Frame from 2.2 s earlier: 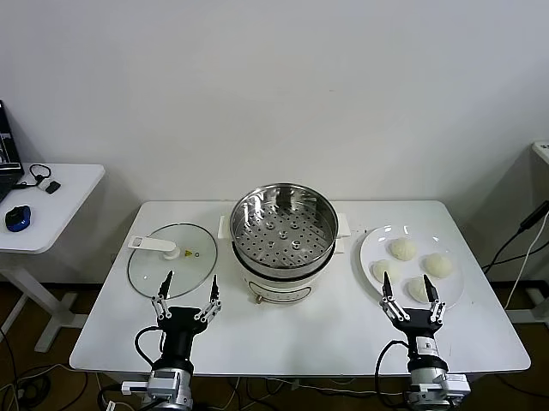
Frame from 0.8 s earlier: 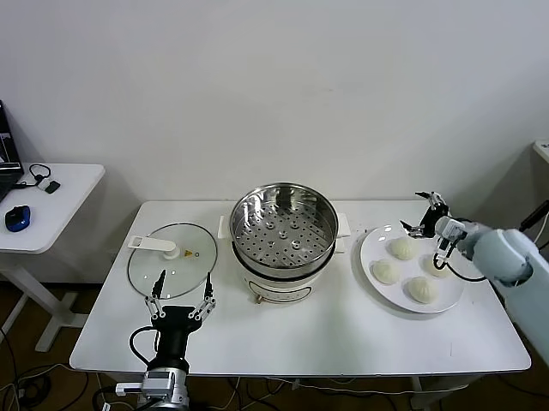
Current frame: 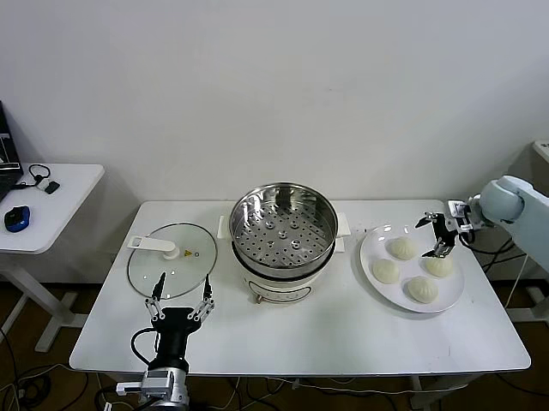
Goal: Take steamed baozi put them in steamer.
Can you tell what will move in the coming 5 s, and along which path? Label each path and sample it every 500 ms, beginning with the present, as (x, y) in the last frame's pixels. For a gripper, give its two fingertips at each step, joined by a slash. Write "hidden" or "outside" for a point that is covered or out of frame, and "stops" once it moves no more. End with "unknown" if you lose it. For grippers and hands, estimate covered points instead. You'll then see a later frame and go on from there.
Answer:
white baozi: (403, 248) (403, 248) (403, 248) (403, 248) (403, 248) (401, 235) (377, 208) (330, 188) (296, 190) (285, 198) (281, 204)
robot's right gripper: (417, 228)/(422, 257) (408, 230)/(415, 256) (403, 235)/(410, 260) (402, 236)/(408, 261) (402, 240)/(407, 260) (401, 226)/(407, 246) (370, 192)/(381, 213) (316, 177)/(334, 196) (281, 182)/(303, 195) (273, 194)/(295, 203) (272, 200)/(293, 209)

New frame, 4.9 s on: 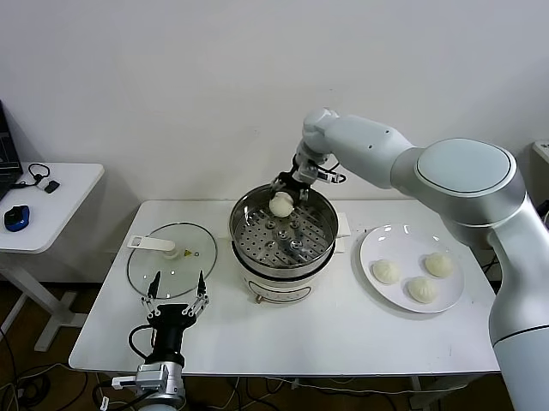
robot's right gripper: (271, 199)/(293, 208) (266, 199)/(293, 210) (271, 197)/(299, 208) (293, 213)/(324, 230) (358, 207)/(381, 233) (399, 225)/(410, 254) (397, 246)/(404, 274) (389, 254)/(394, 281) (384, 257)/(388, 284) stops

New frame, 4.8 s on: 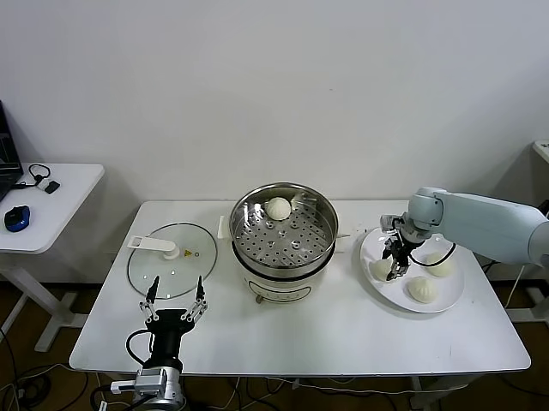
white baozi: (386, 270) (384, 265) (372, 235) (333, 219) (293, 208) (265, 221) (255, 229) stops
robot's left gripper: (159, 272)/(200, 272) (158, 271)/(200, 271) (161, 269)/(203, 269) (162, 267)/(204, 268) (159, 267)/(202, 268) (157, 267)/(200, 267) (157, 267)/(200, 267) (156, 266)/(200, 266) (160, 268)/(203, 269) (165, 272)/(208, 274) (167, 276)/(209, 279)
robot's right gripper: (385, 261)/(388, 281) (383, 257)/(388, 276) (369, 225)/(376, 245) (335, 198)/(342, 219) (291, 202)/(296, 222) (261, 214)/(265, 234) (252, 218)/(257, 242) (263, 207)/(269, 235) (326, 200)/(335, 228) (392, 228)/(403, 257) (414, 258)/(427, 287)

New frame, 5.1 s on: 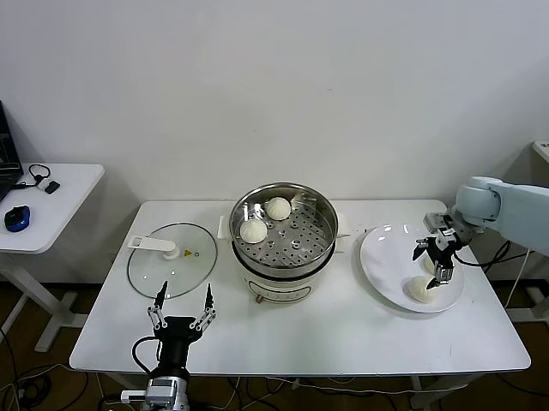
white baozi: (422, 289) (422, 289) (422, 289) (416, 280) (387, 245) (342, 218) (309, 226) (292, 240) (286, 248) (285, 251) (284, 253)
robot's right gripper: (415, 262)/(428, 291) (417, 273)/(429, 301) (417, 278)/(428, 304) (416, 278)/(425, 297) (383, 236)/(395, 255) (331, 206)/(352, 225) (293, 222)/(320, 233) (278, 239)/(306, 245) (268, 250)/(296, 255) (267, 247)/(300, 253) (298, 224)/(330, 238)

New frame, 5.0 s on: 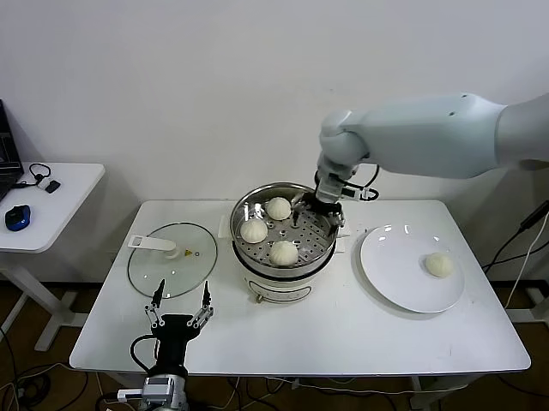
white baozi: (438, 265) (438, 265) (438, 265) (438, 265) (438, 265) (438, 265) (438, 265) (437, 254) (407, 218) (349, 203) (331, 216)
robot's left gripper: (164, 276)/(207, 277) (165, 278)/(208, 280) (162, 281)/(204, 282) (162, 286)/(204, 288) (165, 288)/(206, 291) (166, 289)/(207, 292) (166, 288)/(207, 291) (165, 285)/(207, 288) (167, 279)/(209, 281) (163, 273)/(206, 275) (160, 273)/(203, 275)
robot's right gripper: (298, 224)/(330, 238) (361, 220)/(387, 245) (407, 226)/(430, 251) (427, 234)/(446, 259) (436, 244)/(451, 269) (436, 253)/(450, 278) (436, 256)/(445, 274) (438, 249)/(443, 260) (406, 214)/(412, 225) (351, 197)/(356, 210) (317, 208)/(322, 223)

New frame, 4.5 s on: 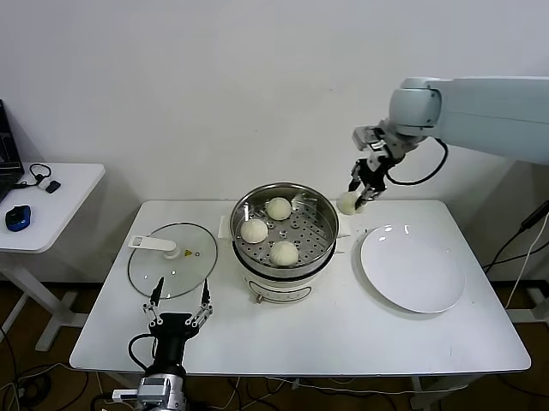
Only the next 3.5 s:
white baozi: (349, 203) (331, 216) (312, 229) (313, 230) stops
robot's right gripper: (351, 197)/(356, 210) (317, 208)/(322, 223) (313, 222)/(318, 237) (313, 218)/(320, 243) (321, 200)/(328, 229) (324, 184)/(324, 217) (321, 174)/(306, 208) (329, 147)/(296, 172)

